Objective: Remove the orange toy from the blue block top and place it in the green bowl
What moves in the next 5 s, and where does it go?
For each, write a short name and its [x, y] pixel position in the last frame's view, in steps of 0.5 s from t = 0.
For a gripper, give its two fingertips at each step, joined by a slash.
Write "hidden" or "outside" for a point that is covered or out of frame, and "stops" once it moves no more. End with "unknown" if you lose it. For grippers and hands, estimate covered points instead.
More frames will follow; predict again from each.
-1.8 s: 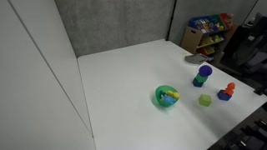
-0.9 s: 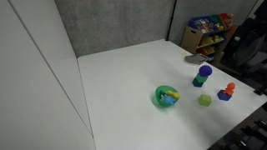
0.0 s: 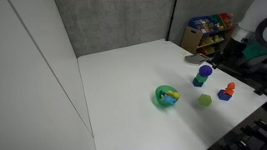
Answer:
orange toy: [229, 89] [229, 89] [229, 89] [229, 89] [229, 89] [229, 89] [229, 89] [229, 88] [227, 87] [214, 83] [200, 78]
gripper: [229, 65]/[214, 69] [234, 76]/[219, 78] [232, 80]/[217, 81] [235, 79]/[220, 80] [242, 80]/[226, 82] [242, 83]/[226, 84] [242, 85]/[226, 86] [238, 88]/[228, 88] [233, 85]/[228, 86] [225, 78]/[220, 78] [205, 75]/[201, 76]

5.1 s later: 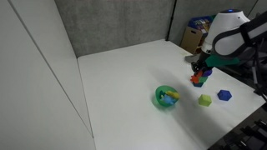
orange toy: [196, 77] [186, 79] [176, 82] [171, 83] [167, 85] [161, 91] stops
gripper: [201, 75]/[197, 76] [189, 74]/[185, 75] [180, 79]/[176, 80] [171, 81]/[167, 82] [169, 83]/[166, 84] [172, 81]/[162, 84] [174, 76]/[162, 80] [184, 66]/[172, 70] [202, 63]/[189, 67] [221, 55]/[208, 59] [239, 39]/[225, 42]

